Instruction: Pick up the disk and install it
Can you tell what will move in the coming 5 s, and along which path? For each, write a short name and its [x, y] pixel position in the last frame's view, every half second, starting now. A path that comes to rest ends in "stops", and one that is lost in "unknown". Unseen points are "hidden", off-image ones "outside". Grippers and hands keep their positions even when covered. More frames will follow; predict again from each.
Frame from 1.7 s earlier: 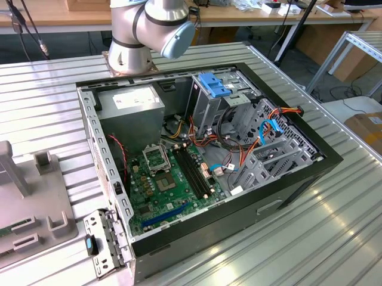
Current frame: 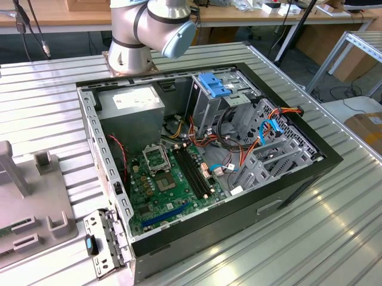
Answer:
hard disk in blue caddy: hidden hidden hidden hidden [5, 37] [8, 35] [12, 34] [17, 34] [21, 33] [25, 32] [30, 32]

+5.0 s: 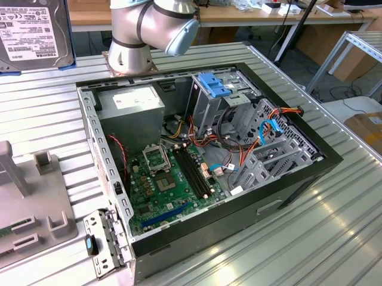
hard disk in blue caddy: [30, 32] [35, 31] [41, 31] [47, 30] [53, 29] [59, 29] [63, 28] [67, 27] [73, 27] [79, 27] [86, 26]

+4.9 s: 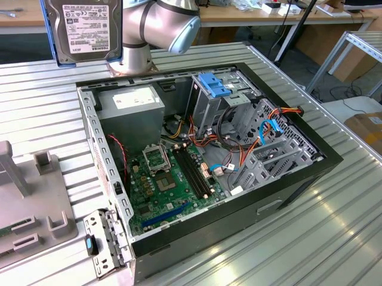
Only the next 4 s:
hard disk in blue caddy: [85, 26] [91, 26] [98, 25] [103, 25] [108, 24] [115, 24] [118, 23] [122, 23] [124, 23]

